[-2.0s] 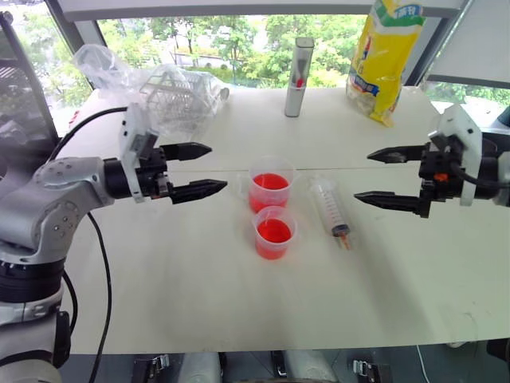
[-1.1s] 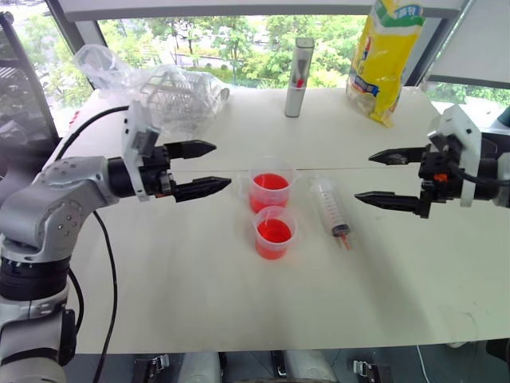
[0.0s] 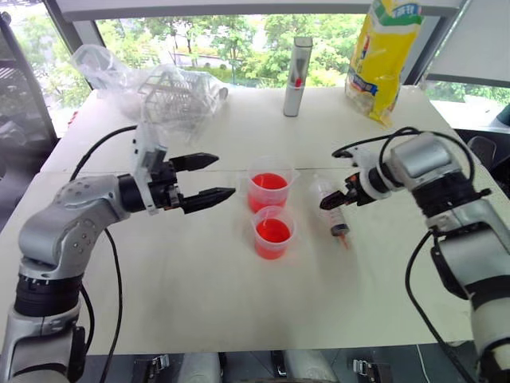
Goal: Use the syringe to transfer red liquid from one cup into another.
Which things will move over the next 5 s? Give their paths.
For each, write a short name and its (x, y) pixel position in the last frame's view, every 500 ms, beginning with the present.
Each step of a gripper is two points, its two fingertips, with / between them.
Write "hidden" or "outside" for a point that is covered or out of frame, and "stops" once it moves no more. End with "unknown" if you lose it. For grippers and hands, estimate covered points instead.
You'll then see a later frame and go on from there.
clear plastic syringe: (331, 210) (317, 177) (299, 135) (282, 94) (275, 129) (270, 146) (269, 150) stops
left gripper: (219, 158)/(236, 190) (215, 142)/(233, 174) (211, 122)/(230, 155) (208, 103)/(227, 136) (235, 86)/(253, 117) (245, 83)/(264, 113) (255, 87)/(271, 116) (271, 105)/(276, 113) stops
right gripper: (326, 199)/(320, 207) (312, 168)/(301, 179) (297, 125)/(282, 141) (282, 82)/(262, 103) (276, 117)/(258, 130) (270, 135)/(254, 146) (269, 139)/(252, 151) (270, 139)/(254, 150) (270, 141)/(254, 152) (270, 144)/(253, 155) (269, 146)/(252, 157)

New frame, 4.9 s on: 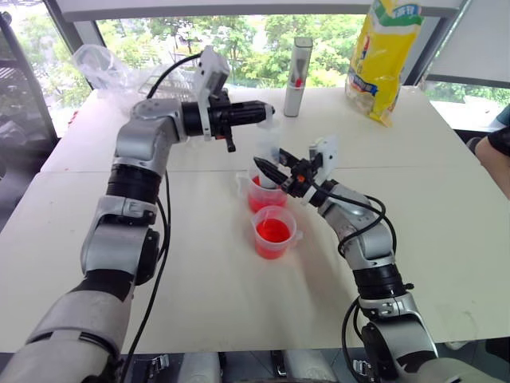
clear plastic syringe: (269, 151) (268, 149) (266, 144) (268, 132) (280, 116) (280, 152) (280, 166) (280, 168) (282, 169) (281, 169) (278, 170)
left gripper: (273, 107)/(276, 112) (267, 96)/(274, 108) (244, 95)/(256, 116) (220, 98)/(236, 124) (230, 89)/(243, 117) (252, 93)/(261, 121) (265, 94)/(272, 123) (281, 99)/(286, 124) (294, 112)/(296, 123) (295, 117)/(296, 123) (292, 120)/(293, 125)
right gripper: (269, 146)/(253, 157) (268, 147)/(251, 159) (267, 142)/(250, 153) (270, 129)/(251, 143) (280, 115)/(259, 131) (280, 151)/(261, 168) (280, 166)/(262, 183) (280, 168)/(263, 184) (281, 168)/(264, 185) (280, 166)/(262, 182) (277, 162)/(259, 178)

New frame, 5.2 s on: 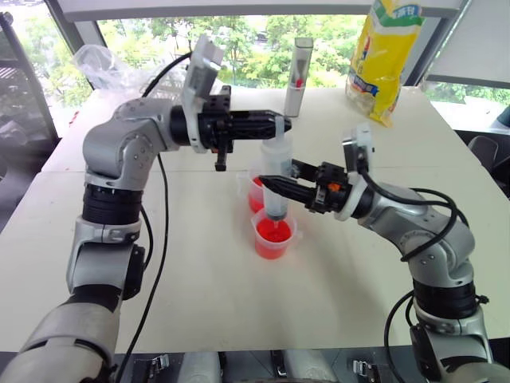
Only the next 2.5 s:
clear plastic syringe: (277, 170) (276, 168) (284, 151) (319, 117) (322, 169) (324, 211)
left gripper: (291, 120)/(292, 126) (269, 102)/(276, 130) (208, 116)/(220, 144) (216, 135)/(229, 164) (216, 138)/(230, 168) (216, 141)/(231, 172)
right gripper: (276, 161)/(257, 176) (275, 159)/(256, 175) (282, 143)/(264, 156) (312, 107)/(300, 113) (312, 160)/(304, 166) (313, 202)/(307, 208)

